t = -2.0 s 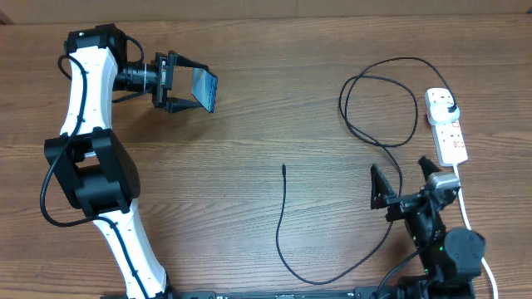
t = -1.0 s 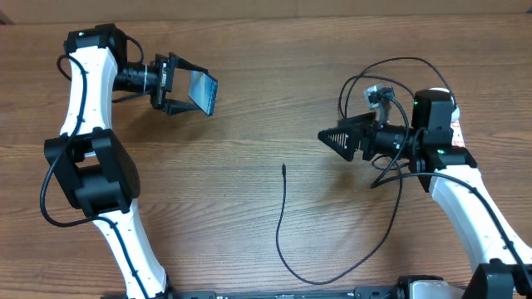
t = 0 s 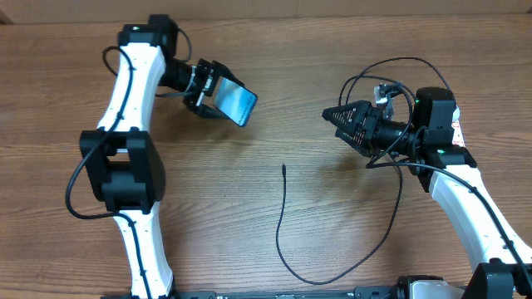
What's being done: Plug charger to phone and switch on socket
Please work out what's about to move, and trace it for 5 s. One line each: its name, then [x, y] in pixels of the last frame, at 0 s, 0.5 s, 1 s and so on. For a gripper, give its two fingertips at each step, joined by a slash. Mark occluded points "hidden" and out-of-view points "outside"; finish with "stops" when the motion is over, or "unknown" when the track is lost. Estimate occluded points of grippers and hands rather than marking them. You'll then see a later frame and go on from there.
blue-screen smartphone: [235, 102] [263, 109] [281, 119] [294, 122] [307, 128] [315, 132] [317, 132] [318, 132] [318, 132] [319, 134] [323, 135]
robot's left gripper: [231, 113]/[243, 86] [257, 121]/[271, 94] [276, 129]/[291, 104] [291, 133]/[306, 107] [303, 139]/[318, 113] [311, 141]/[326, 115] [313, 143]/[328, 117] [314, 143]/[329, 117] [314, 143]/[329, 117] [312, 148]/[332, 112] [306, 143]/[328, 108]
robot's right gripper: [325, 115]/[337, 131] [307, 126]/[325, 136] [299, 127]/[322, 135] [303, 123]/[327, 135] [307, 124]/[332, 137] [314, 126]/[329, 135] [319, 128]/[326, 132] [323, 130]/[326, 132] [325, 131]/[326, 131] [326, 133]/[326, 133] [330, 134]/[330, 134]

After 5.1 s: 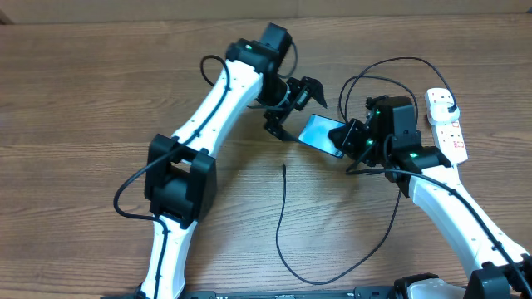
blue-screen smartphone: [323, 135] [343, 135] [332, 124] [324, 114] [323, 109] stops
robot's left gripper: [300, 139]/[323, 104] [264, 113]/[284, 78] [267, 105]/[286, 69] [286, 112]/[307, 75] [300, 119]/[321, 83] [314, 121]/[336, 86] [316, 117]/[332, 90] [318, 118]/[334, 91] [317, 118]/[334, 93] [317, 119]/[334, 94] [321, 113]/[330, 99]
robot's right gripper: [333, 135]/[333, 135] [353, 135]/[353, 135] [342, 125]/[342, 125] [337, 116]/[337, 116] [335, 114]/[335, 114] stops

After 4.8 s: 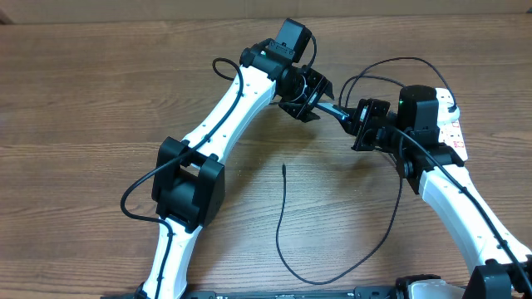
blue-screen smartphone: [327, 110] [327, 110] [327, 107] [327, 106] [331, 111] [329, 115] [287, 109] [249, 100] [229, 92] [209, 84] [207, 84]
robot's left gripper: [320, 115]/[331, 97] [322, 111]/[328, 101] [324, 108]/[328, 102] [325, 107]/[327, 103] [325, 106]/[326, 105] [316, 102]/[317, 101] [280, 95]/[281, 95] [259, 90]/[260, 90] [240, 76]/[240, 76] [222, 71]/[223, 70] [221, 71]/[221, 70]
robot's right gripper: [334, 111]/[333, 111] [333, 111]/[333, 111] [334, 111]/[334, 111] [334, 110]/[333, 112] [334, 103]/[329, 121] [336, 90]/[326, 132] [332, 101]/[330, 142] [326, 107]/[335, 140] [308, 106]/[322, 126] [288, 111]/[317, 126] [279, 142]/[316, 150]

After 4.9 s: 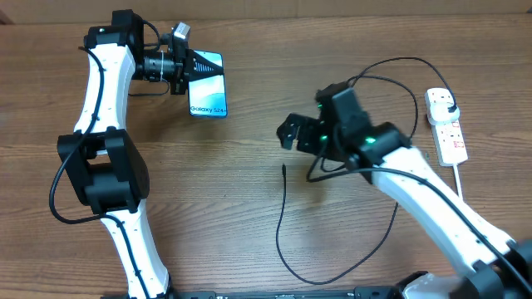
robot's right gripper: [281, 134]/[317, 143] [274, 163]/[311, 165] [269, 165]/[308, 166] [265, 169]/[303, 168] [269, 173]/[306, 172] [271, 175]/[300, 174] [277, 177]/[295, 177] [282, 178]/[290, 178] [282, 177]/[289, 177] stops

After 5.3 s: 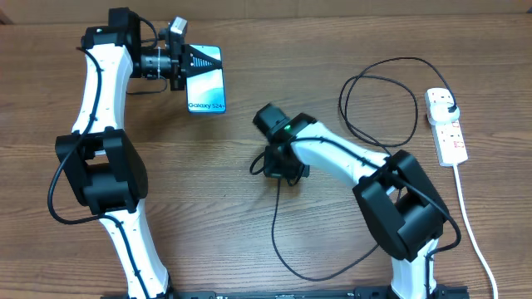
blue-screen smartphone: [205, 79] [191, 65] [188, 47] [185, 33] [194, 31] [196, 25] [195, 19] stops
black charger cable: [371, 145] [352, 145] [338, 140] [330, 136] [326, 134] [324, 132] [321, 130] [320, 129] stops
robot's left gripper: [218, 64]/[218, 63] [204, 47]/[204, 46] [201, 29]/[201, 28] [198, 15]/[198, 14] [209, 14]/[209, 14] [209, 12]/[209, 12] outside stops
robot's right gripper: [281, 173]/[281, 173] [237, 144]/[237, 144] [218, 123]/[218, 123] [210, 102]/[210, 102] [208, 92]/[208, 92] [207, 84]/[208, 84] [207, 81]/[207, 81] [207, 76]/[207, 76] stops

